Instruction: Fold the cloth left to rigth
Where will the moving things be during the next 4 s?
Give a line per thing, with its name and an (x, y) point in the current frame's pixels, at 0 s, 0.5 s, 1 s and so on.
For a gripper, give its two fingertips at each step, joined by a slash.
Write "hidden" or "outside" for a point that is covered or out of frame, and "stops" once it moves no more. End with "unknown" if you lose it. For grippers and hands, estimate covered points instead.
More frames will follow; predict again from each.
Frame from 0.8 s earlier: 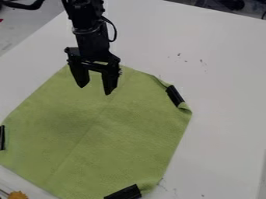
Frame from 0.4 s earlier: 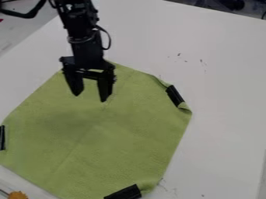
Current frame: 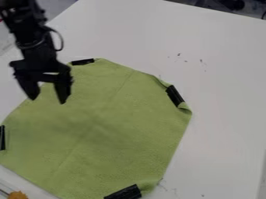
green cloth with black taped corners: (95, 131) (95, 131) (95, 131) (94, 131) (94, 130) (95, 130) (96, 130) (106, 127) (109, 126)
black robot gripper: (33, 100)/(62, 104) (12, 125)/(29, 130) (0, 145)/(7, 150) (0, 146)/(6, 149) (4, 142)/(9, 144) (13, 131)/(20, 134) (23, 120)/(30, 123) (64, 108)/(71, 111) (79, 107)/(86, 109)

